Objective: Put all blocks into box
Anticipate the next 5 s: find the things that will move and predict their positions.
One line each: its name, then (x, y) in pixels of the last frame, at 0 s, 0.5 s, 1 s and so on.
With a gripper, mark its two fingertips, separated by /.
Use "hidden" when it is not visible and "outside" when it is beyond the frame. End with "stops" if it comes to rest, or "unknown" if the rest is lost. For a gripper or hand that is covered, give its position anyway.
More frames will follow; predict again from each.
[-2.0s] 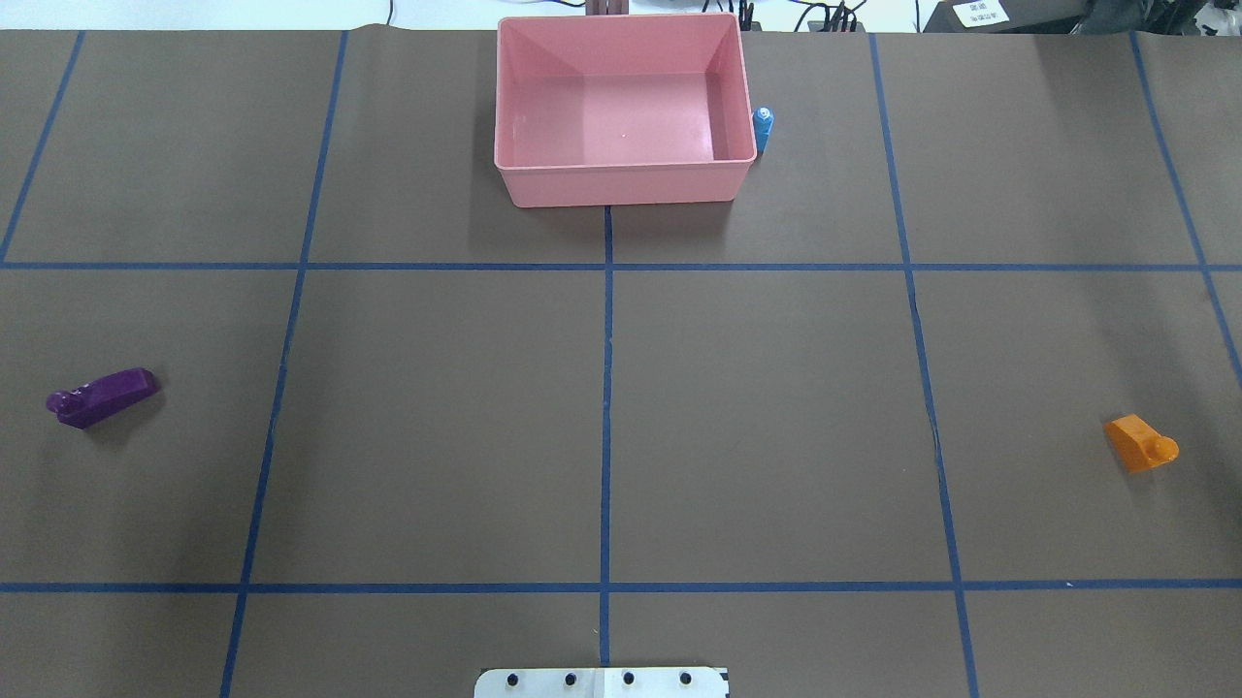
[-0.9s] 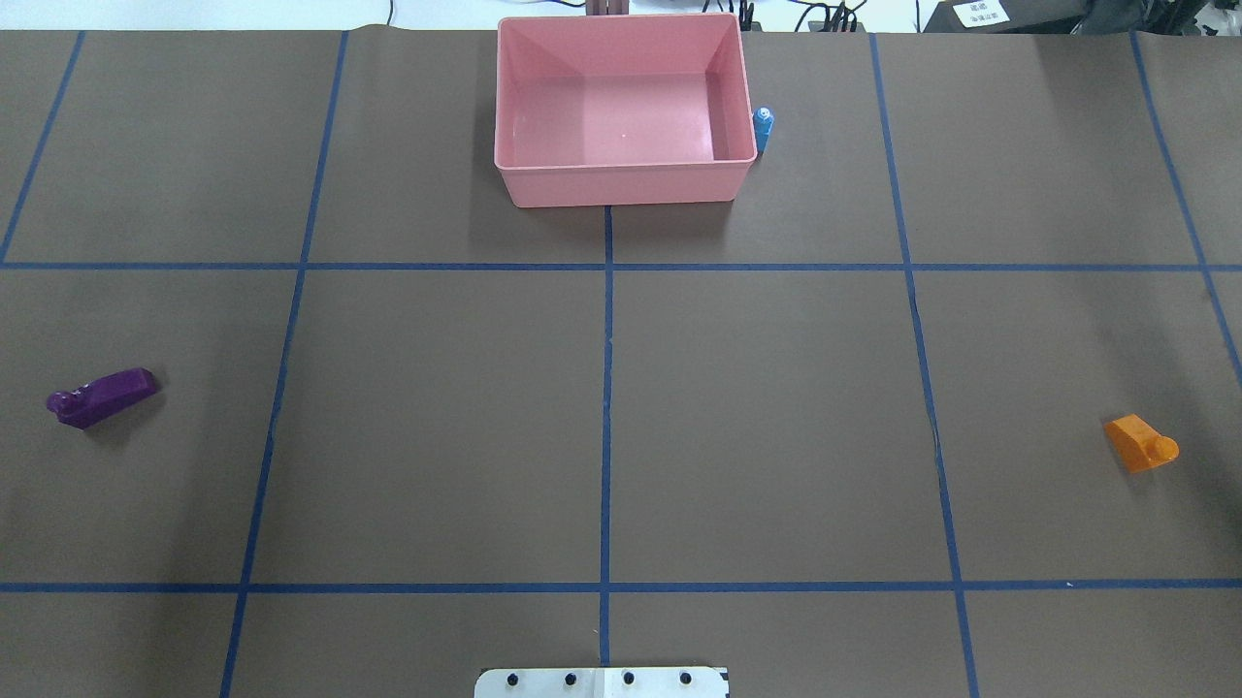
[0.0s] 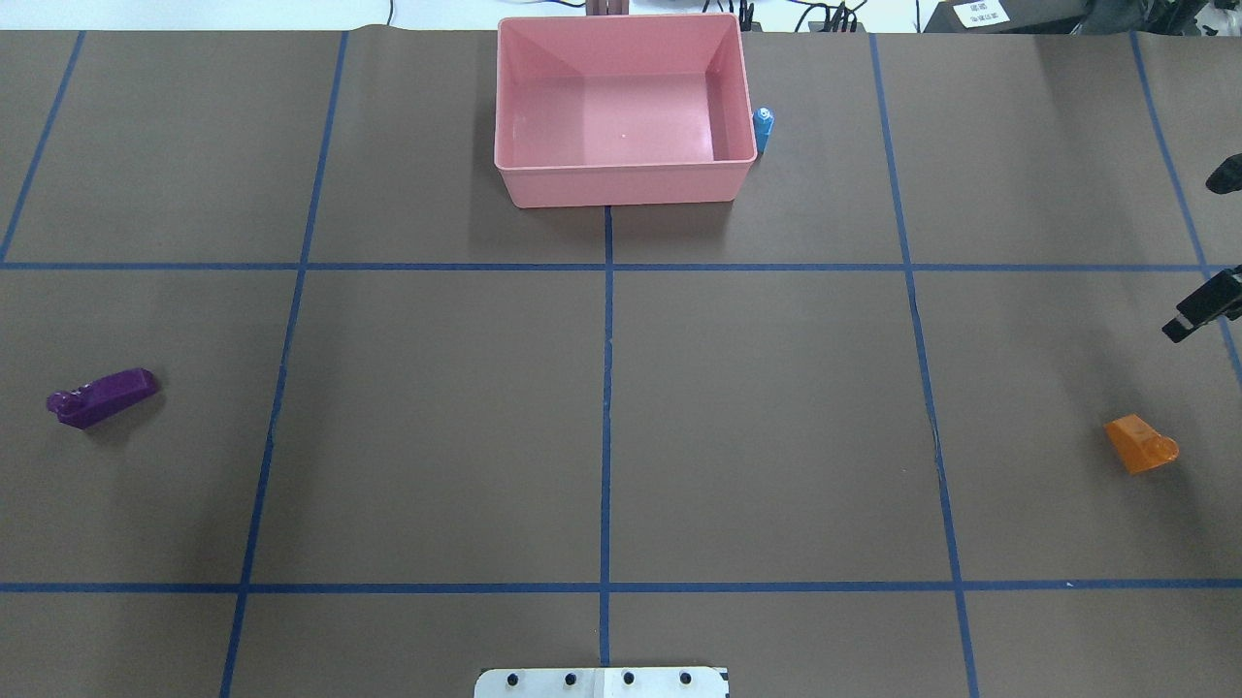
orange block: (1141, 444) (1141, 444) (1139, 444) (1131, 444) (1020, 355) (838, 211) (703, 109) (677, 102) (664, 105) (649, 122) (633, 146)
purple block: (103, 397) (103, 397) (103, 397) (103, 397) (103, 397) (103, 397) (103, 397) (132, 382) (194, 337) (332, 245) (518, 125)
robot's left gripper: outside outside outside (1, 318)/(53, 342) (67, 332)/(108, 379) (76, 367)/(110, 420) (82, 381)/(112, 430) (106, 390)/(119, 410) (202, 322)/(220, 338) (370, 214)/(394, 221) (519, 108)/(546, 109)
robot's right gripper: (1176, 334)/(1228, 312) (1111, 392)/(1168, 372) (1105, 439)/(1162, 417) (1128, 450)/(1154, 439) (1022, 364)/(1047, 359) (795, 181)/(823, 186) (686, 105)/(713, 111) (659, 94)/(685, 101) (646, 86)/(674, 96) (653, 50)/(721, 72) (756, 40)/(823, 57)

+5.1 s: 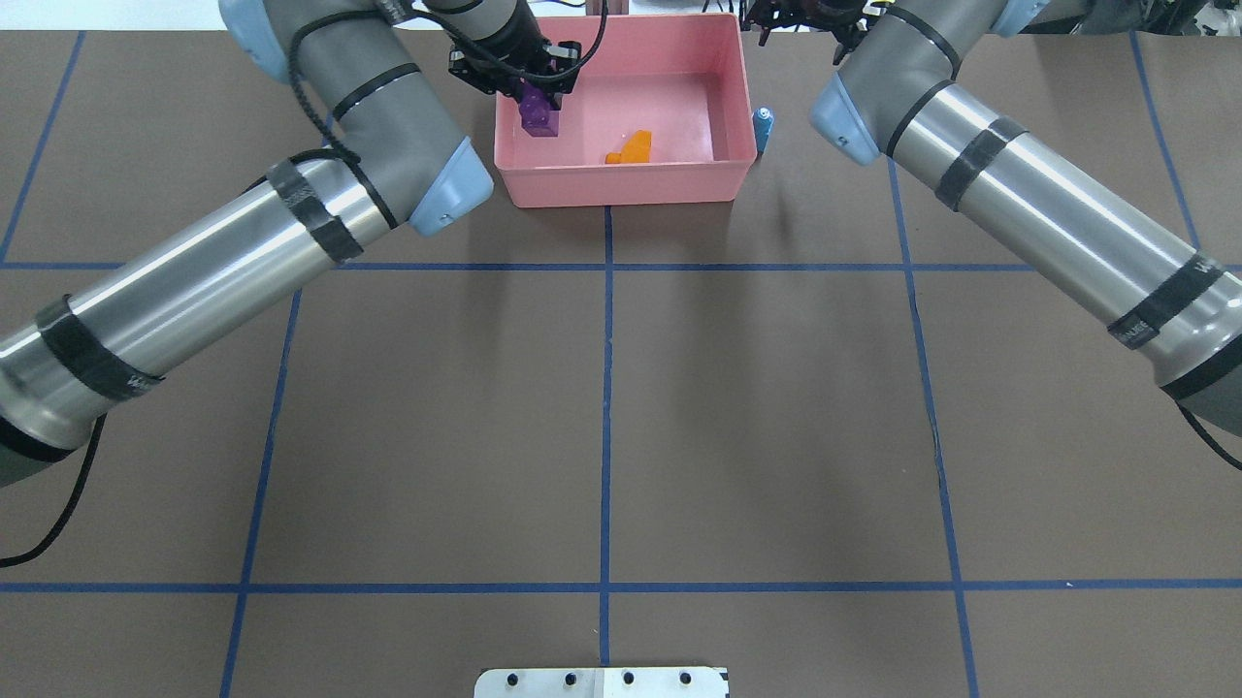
orange block: (631, 149) (656, 146) stops
purple block: (540, 110) (578, 147) stops
small blue block: (763, 132) (763, 132) (763, 132) (763, 132) (763, 132) (763, 132) (763, 132) (763, 132) (774, 98) (738, 67) (666, 59)
robot's left gripper: (529, 102)/(556, 103) (561, 102)/(614, 97) (557, 104)/(627, 94) (526, 121)/(597, 110) (508, 130)/(579, 118) (505, 127)/(576, 115) (502, 126)/(573, 114) (500, 130)/(571, 117) (499, 130)/(570, 118) (414, 176)/(485, 169) (270, 279)/(341, 282)
robot's right gripper: (767, 42)/(834, 59) (830, 63)/(891, 89) (839, 61)/(879, 111) (802, 76)/(830, 132) (784, 86)/(802, 145) (762, 98)/(778, 156) (759, 107)/(775, 163) (759, 121)/(768, 154) (772, 87)/(778, 109) (767, 3)/(775, 28) (664, 42)/(676, 65)

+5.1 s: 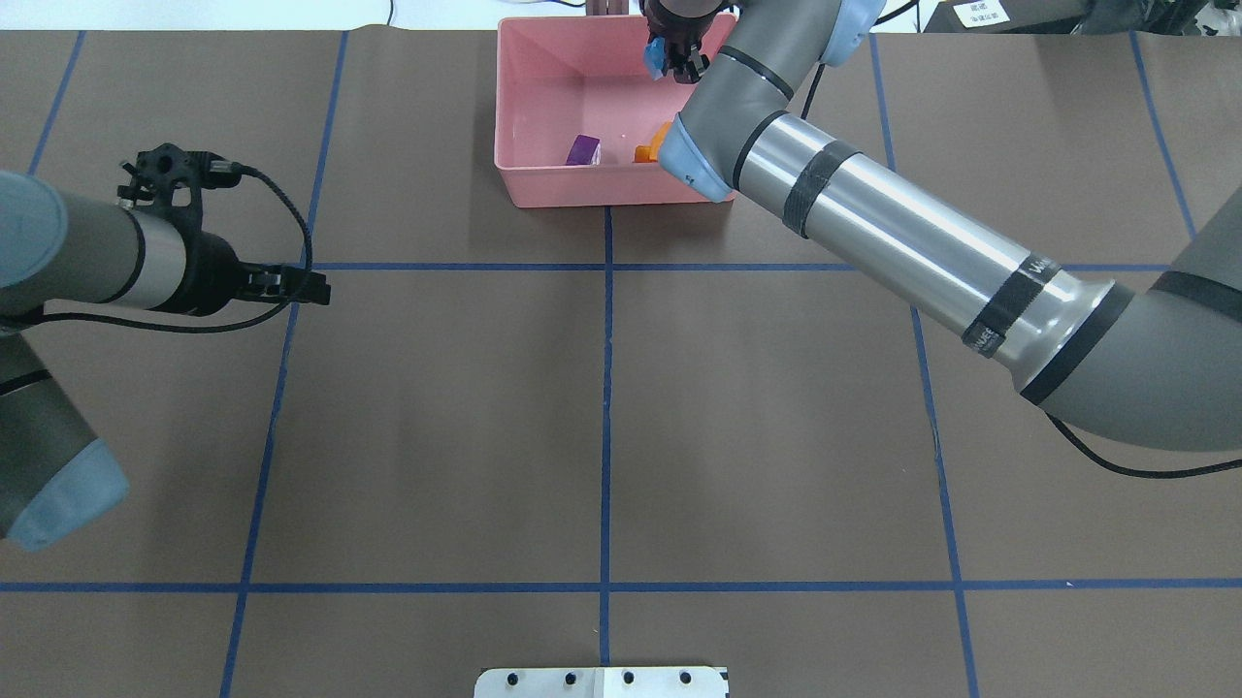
small blue block: (658, 58) (615, 93) stops
long blue block: hidden hidden hidden hidden hidden hidden hidden hidden (245, 541) (325, 433) (511, 219)
robot's left gripper: (254, 289)/(325, 293) (87, 391)/(163, 412) outside/(27, 586) outside outside outside outside outside (232, 534)/(256, 547) (348, 375)/(376, 383) (505, 181)/(534, 180)
robot's right gripper: (659, 44)/(673, 71) (640, 31)/(679, 89) (720, 29)/(767, 86) (770, 33)/(820, 89) (781, 39)/(830, 95) (798, 45)/(848, 102) (860, 71)/(912, 123) (984, 151)/(1045, 185) (1110, 284)/(1179, 296) outside outside

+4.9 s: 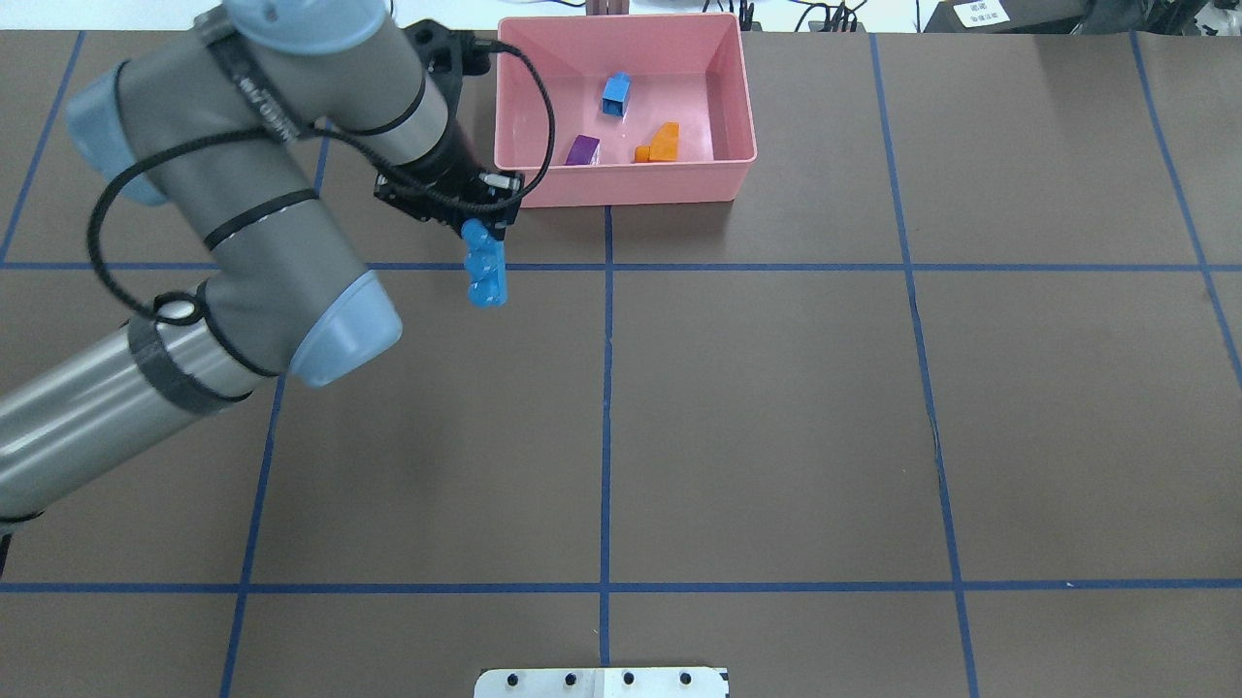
purple block: (584, 153) (584, 153) (584, 153) (581, 154) (578, 155) (578, 155) (578, 155) (577, 155) (553, 153) stops
long blue block: (483, 256) (580, 113) (589, 62) stops
green block: hidden hidden hidden hidden hidden hidden hidden (750, 114) (609, 145) (588, 144) (588, 144)
robot's left gripper: (479, 216)/(508, 217) (578, 69)/(606, 63) (572, 24)/(599, 17) (551, 22)/(608, 8) (525, 53)/(596, 39) (383, 124)/(454, 124) (176, 149)/(245, 162) (61, 161)/(130, 182) (30, 168)/(99, 190) outside/(7, 195) outside
robot's right gripper: outside outside outside outside outside outside (1035, 196)/(1061, 200) (731, 100)/(757, 108) (632, 63)/(679, 87) (754, 39)/(818, 76) (1071, 186)/(1140, 206)

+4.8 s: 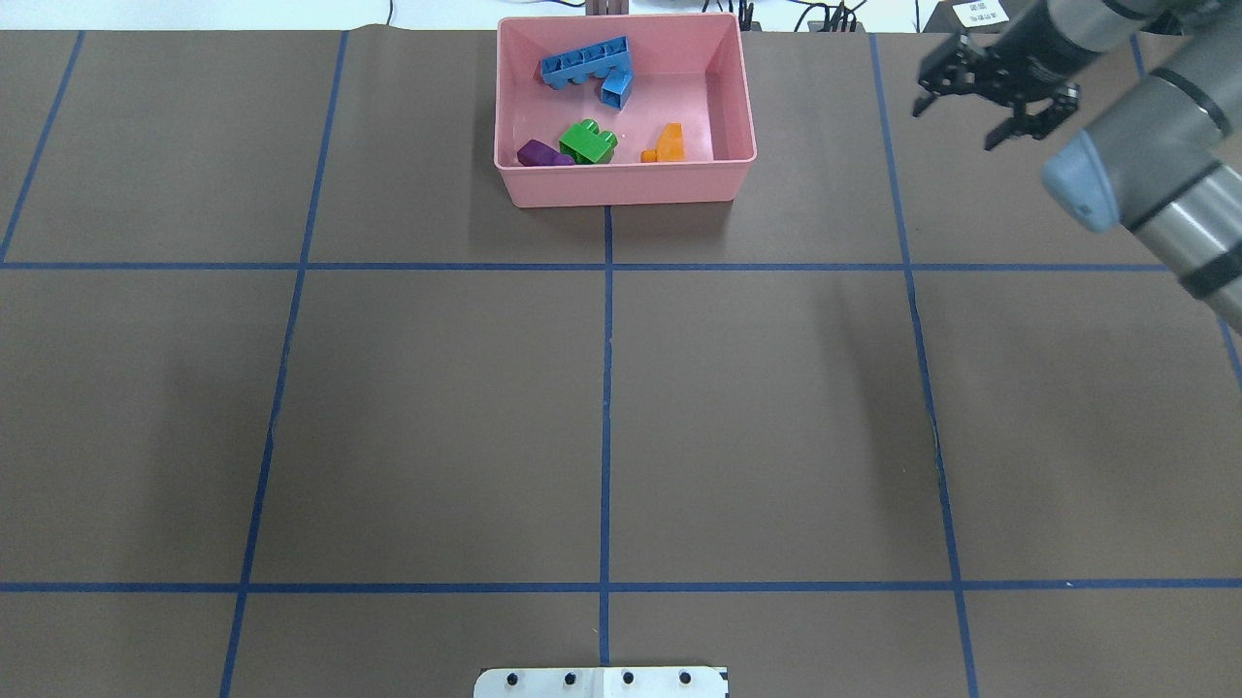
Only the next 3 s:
robot's right gripper: (922, 116)/(988, 145) (1226, 252)/outside outside outside outside outside outside

